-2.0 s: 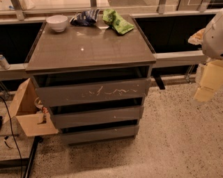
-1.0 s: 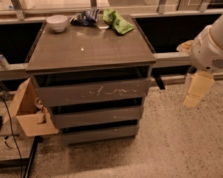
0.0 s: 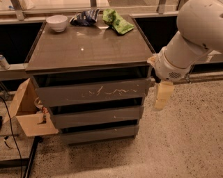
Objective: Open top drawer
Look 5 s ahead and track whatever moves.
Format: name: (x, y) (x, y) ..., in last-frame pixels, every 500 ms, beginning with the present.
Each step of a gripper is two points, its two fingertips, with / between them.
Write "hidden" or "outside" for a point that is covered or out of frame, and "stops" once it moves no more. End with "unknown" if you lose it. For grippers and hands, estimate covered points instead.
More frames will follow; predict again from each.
robot gripper with yellow fingers: (148, 61)/(156, 110) (145, 64)/(153, 112) (138, 69)/(147, 113) (131, 70)/(140, 112) (123, 73)/(131, 112) (123, 74)/(131, 112) (121, 74)/(130, 112) (120, 74)/(128, 109) (119, 73)/(127, 107) (118, 74)/(127, 107) (118, 75)/(127, 107)

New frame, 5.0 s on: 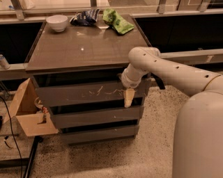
robot gripper with yellow fingers: (118, 75)/(127, 107) (119, 76)/(128, 106) (120, 76)/(128, 106) (121, 77)/(131, 106) (123, 78)/(133, 107) (124, 79)/(134, 107) (124, 80)/(136, 107) (125, 81)/(136, 107) (124, 79)/(136, 106) (123, 78)/(135, 105) (123, 78)/(134, 105)

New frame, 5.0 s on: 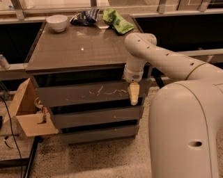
grey drawer with scratched front: (93, 88) (93, 88) (93, 88) (93, 88) (93, 88) (93, 89) (93, 90) (93, 91) (94, 93) (94, 94) (94, 95)
robot gripper with yellow fingers: (123, 78)/(134, 105) (124, 78)/(134, 106) (124, 78)/(134, 107) (124, 78)/(133, 108) (123, 78)/(132, 108) (124, 80)/(133, 110) (125, 82)/(135, 113) (126, 83)/(136, 113) (127, 86)/(138, 116) (125, 88)/(138, 119) (124, 90)/(140, 121)

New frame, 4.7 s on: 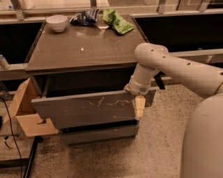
grey drawer with scratched front: (94, 94) (94, 96) (94, 97) (94, 99) stops
robot gripper with yellow fingers: (124, 89)/(138, 120) (124, 91)/(140, 121) (126, 93)/(143, 124) (131, 97)/(149, 127) (134, 99)/(152, 129) (135, 94)/(151, 125) (133, 90)/(147, 118) (131, 90)/(140, 110) (130, 95)/(134, 101) (131, 97)/(134, 99) (131, 97)/(133, 98)

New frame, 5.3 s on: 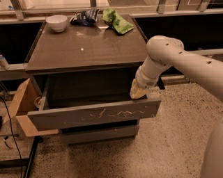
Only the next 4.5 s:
grey drawer with scratched front: (94, 100) (94, 100) (94, 100) (94, 101) (94, 103) (94, 105) (94, 106) stops
robot gripper with yellow fingers: (131, 97)/(133, 98) (132, 97)/(134, 99) (132, 98)/(134, 99) (132, 100)/(134, 102) (133, 103)/(135, 105) (135, 106)/(137, 108) (137, 109)/(139, 112) (139, 112)/(141, 114) stops

